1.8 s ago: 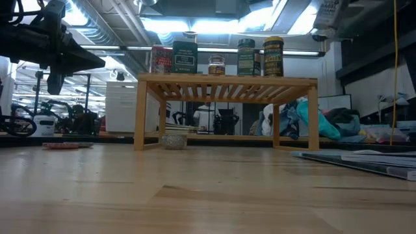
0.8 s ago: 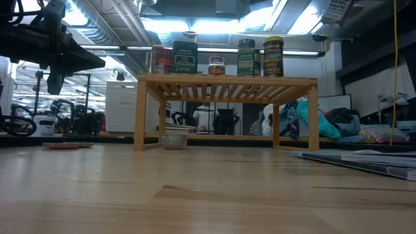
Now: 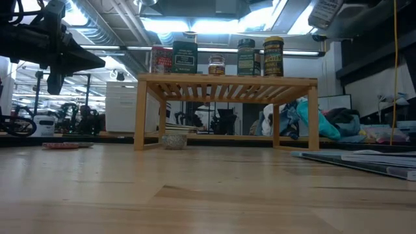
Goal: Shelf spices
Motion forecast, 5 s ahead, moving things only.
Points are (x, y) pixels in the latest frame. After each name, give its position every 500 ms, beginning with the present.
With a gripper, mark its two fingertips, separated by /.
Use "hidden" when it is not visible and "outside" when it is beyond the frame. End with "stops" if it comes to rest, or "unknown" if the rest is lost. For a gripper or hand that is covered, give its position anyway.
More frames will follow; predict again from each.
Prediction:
bagel seasoning jar with white label: (327, 8) (306, 22) (298, 37) (291, 52) (290, 57) (289, 62) (286, 64) (283, 65) stops
robot's right gripper: outside (309, 12)/(308, 18) (302, 28)/(303, 33) (291, 45)/(291, 51) (289, 54)/(289, 60) (290, 60)/(290, 67) (287, 62)/(287, 70) (284, 56)/(284, 65) (287, 43)/(287, 53) (311, 12)/(309, 23) outside

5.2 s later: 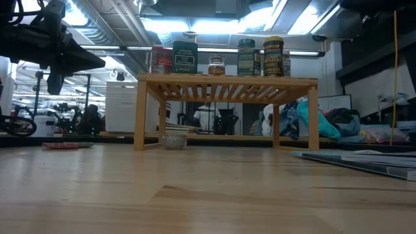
robot's right gripper: (339, 2)/(339, 4) (333, 32)/(333, 33) (330, 54)/(330, 54) (334, 67)/(333, 67) (333, 67)/(333, 67) (327, 73)/(327, 73) (323, 80)/(323, 80) (323, 80)/(323, 80) (342, 63)/(341, 63) (356, 56)/(355, 56) (357, 56)/(356, 56)

